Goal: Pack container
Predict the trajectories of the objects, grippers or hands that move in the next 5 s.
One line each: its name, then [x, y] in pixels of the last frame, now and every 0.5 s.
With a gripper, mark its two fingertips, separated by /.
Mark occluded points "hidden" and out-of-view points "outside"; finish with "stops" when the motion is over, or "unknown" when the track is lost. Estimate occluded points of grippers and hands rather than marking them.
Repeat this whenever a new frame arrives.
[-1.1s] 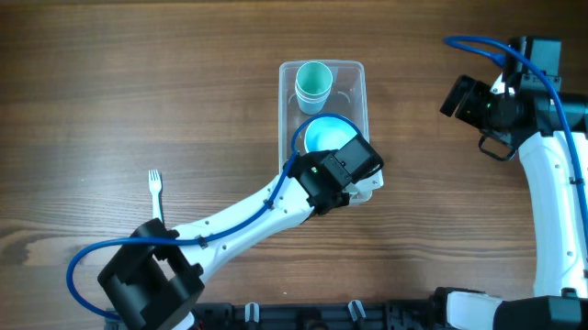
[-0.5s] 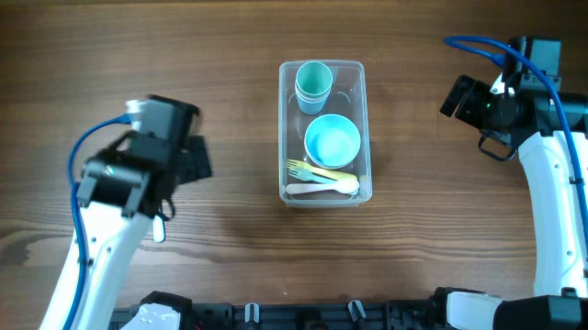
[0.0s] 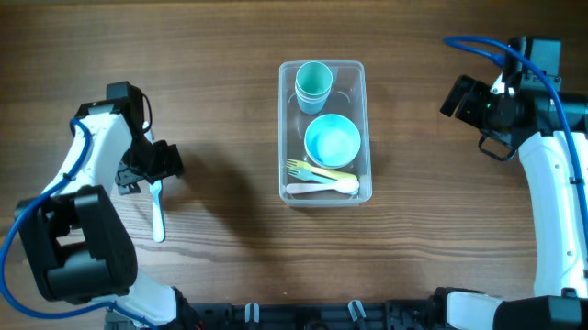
light blue plastic fork: [157, 205] [167, 204] [194, 179] [264, 139] hidden [323, 197] stops
robot's left gripper: [142, 190]/[178, 178] [162, 208]/[185, 200] [191, 177]/[194, 177] [319, 154]/[319, 155] [330, 166]/[331, 173] [108, 133]/[171, 120] [81, 159]/[139, 132] [82, 159]/[140, 133] [82, 159]/[140, 133] [82, 159]/[141, 133] [85, 186]/[138, 159]
robot's right gripper: [450, 100]/[495, 124] [450, 101]/[495, 124] [450, 101]/[495, 124] [450, 101]/[495, 124] [450, 101]/[495, 124] [450, 101]/[495, 124] [445, 97]/[493, 119] [458, 151]/[508, 168] [438, 188]/[481, 202] [434, 191]/[476, 205] [434, 191]/[476, 205]

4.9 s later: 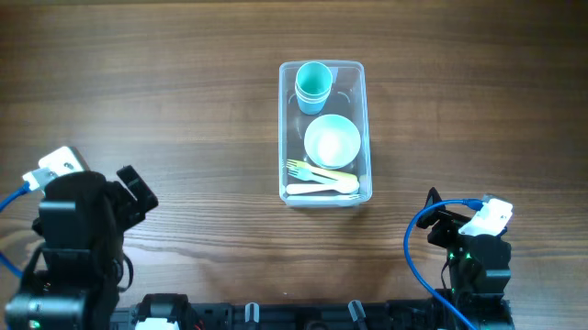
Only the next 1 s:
robot's left gripper: [71, 200]/[127, 170] [159, 189]/[204, 185] [171, 191]/[215, 191]

